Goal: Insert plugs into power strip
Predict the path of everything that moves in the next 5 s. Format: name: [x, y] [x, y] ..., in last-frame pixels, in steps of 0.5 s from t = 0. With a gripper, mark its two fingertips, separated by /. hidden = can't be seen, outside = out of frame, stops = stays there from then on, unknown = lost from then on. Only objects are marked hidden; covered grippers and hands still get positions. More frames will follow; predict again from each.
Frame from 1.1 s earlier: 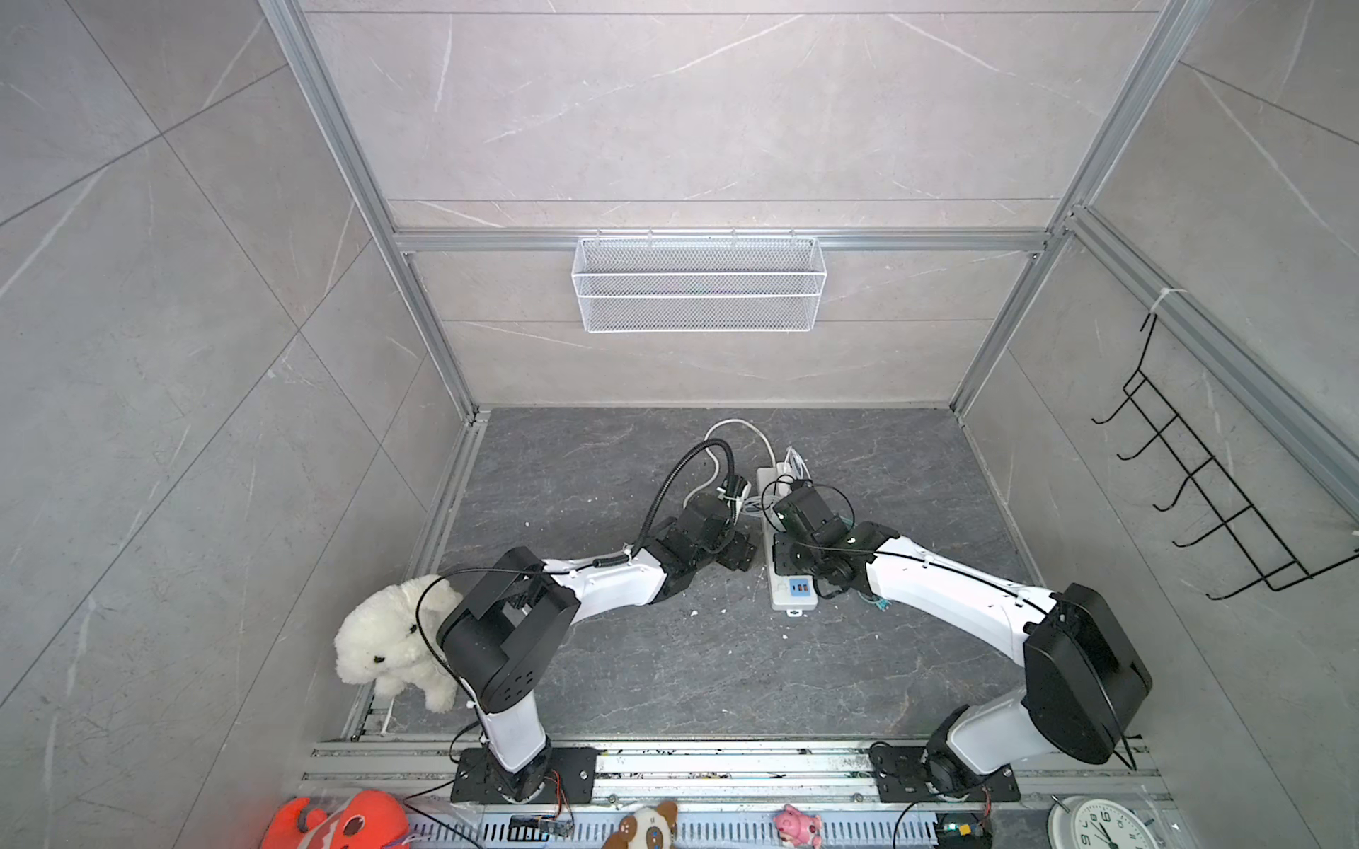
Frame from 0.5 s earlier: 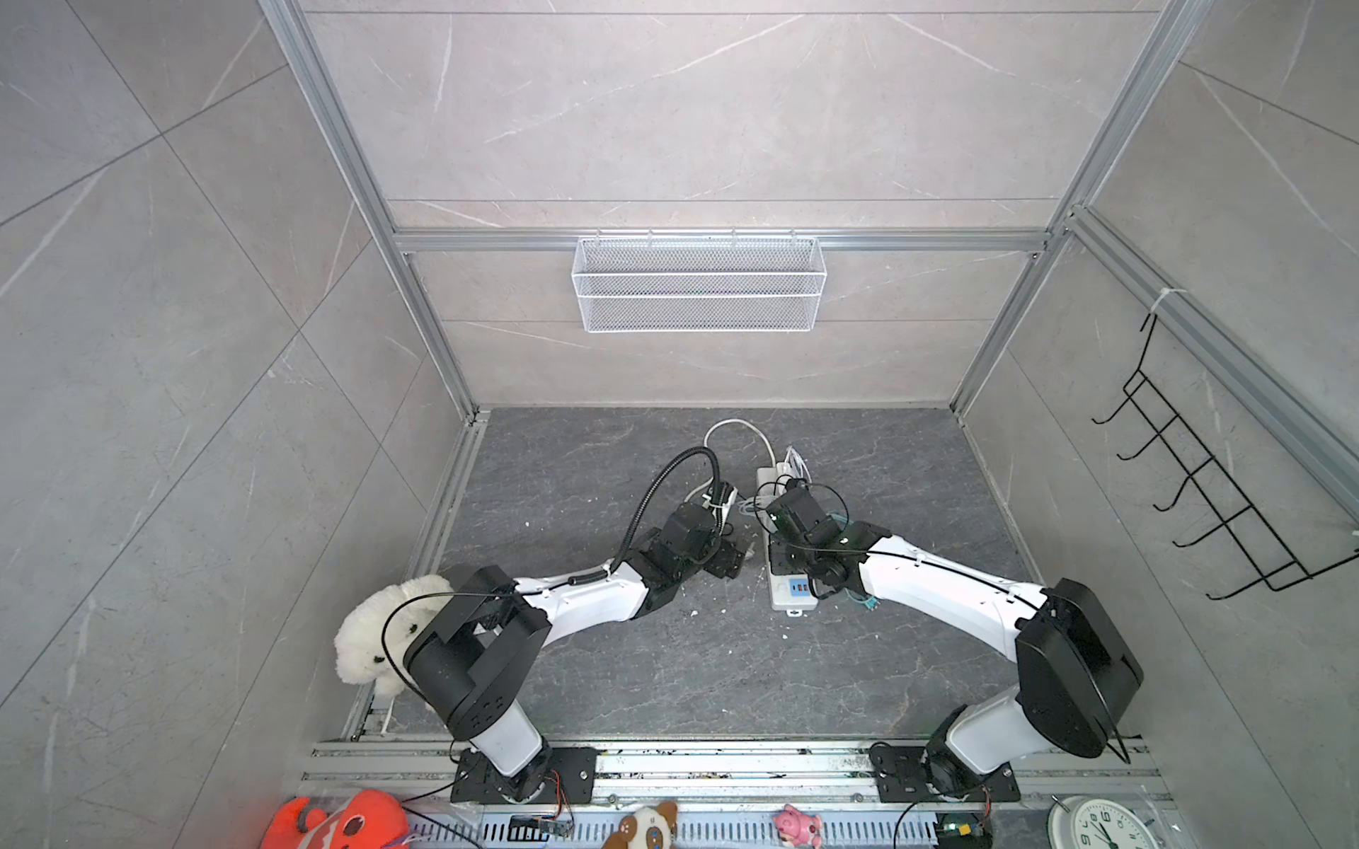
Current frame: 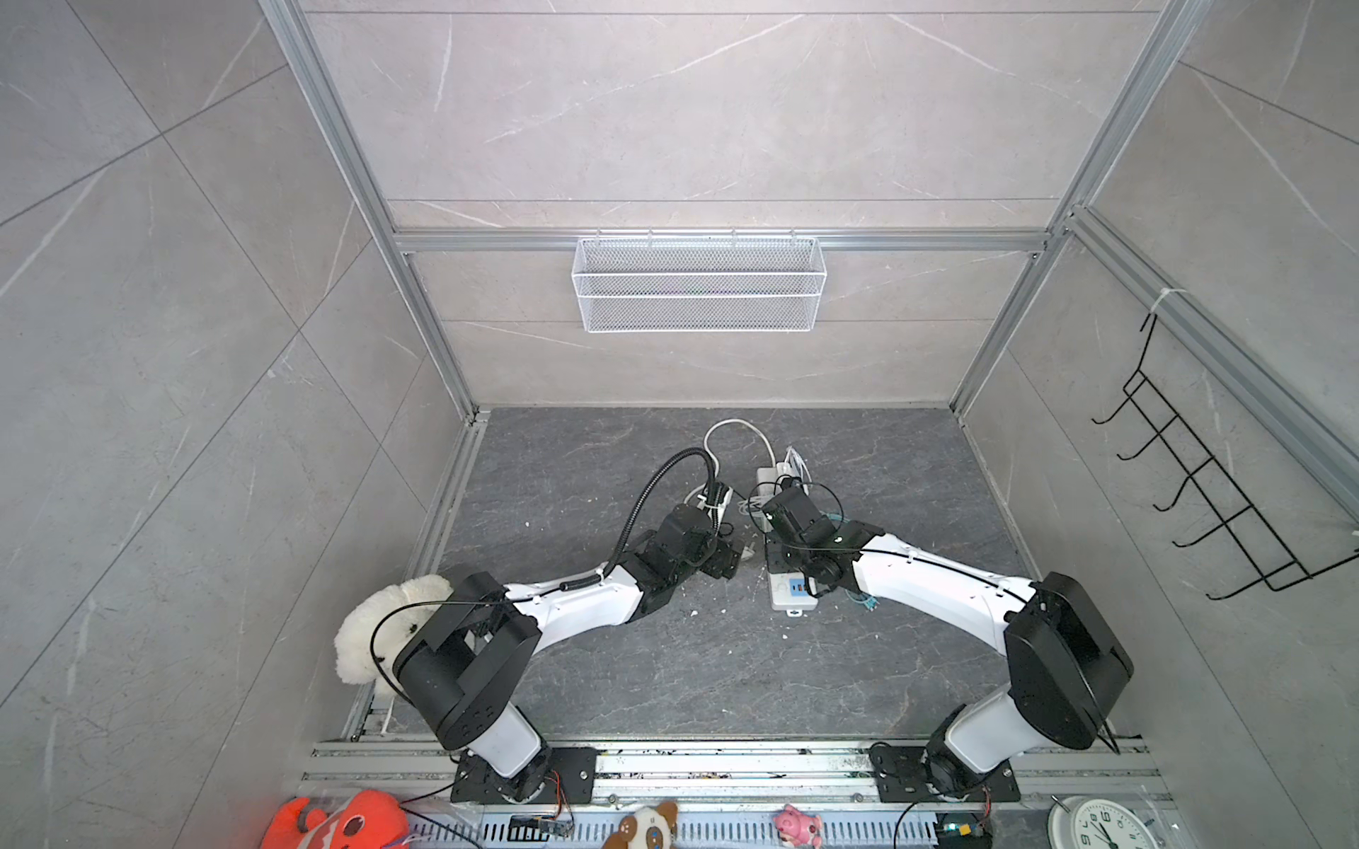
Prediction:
robot's left gripper: [704, 520]/[744, 540] [702, 521]/[742, 540] [702, 521]/[742, 541] [701, 522]/[741, 541] [700, 523]/[740, 542] [695, 520]/[736, 539] [684, 517]/[727, 535] [669, 517]/[716, 534] [653, 518]/[702, 534] [649, 515]/[700, 532] [579, 503]/[633, 501]
robot's right gripper: [776, 545]/[790, 544] [785, 553]/[800, 552] [786, 547]/[800, 547] [787, 549]/[802, 549] [788, 551]/[802, 551] [785, 555]/[800, 556] [780, 552]/[795, 553] [771, 541]/[785, 542] [760, 548]/[782, 548] [778, 569]/[803, 569] [775, 569]/[802, 565]

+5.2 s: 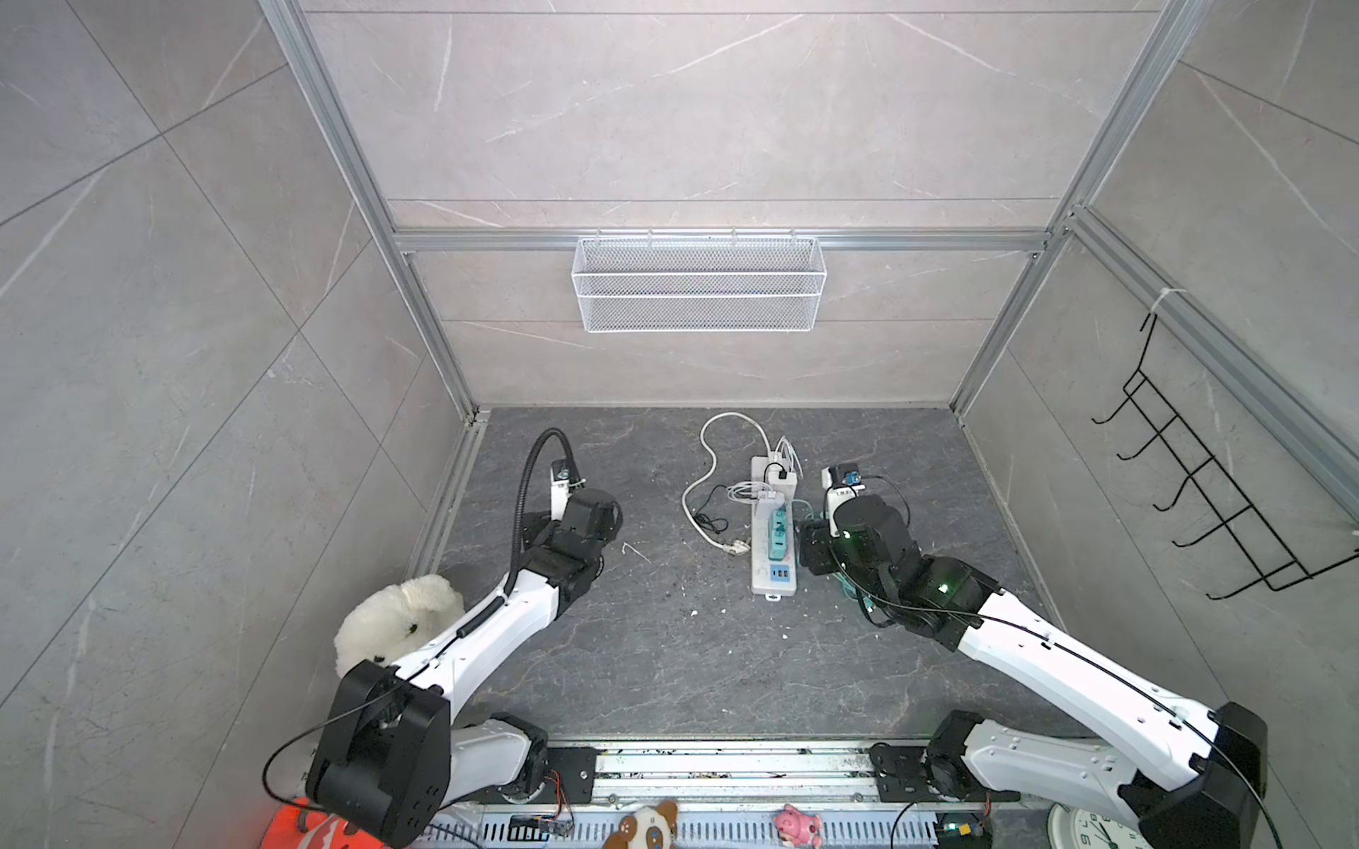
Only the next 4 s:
robot's left gripper: [533, 517]/[589, 507] [479, 554]/[535, 536] [493, 551]/[548, 540] [503, 539]/[558, 530] [512, 541]/[566, 536] stops
robot's right gripper: [795, 522]/[835, 515] [849, 469]/[913, 474] [891, 468]/[954, 479] [881, 494]/[938, 497] [871, 525]/[925, 528] [863, 525]/[915, 526] stops

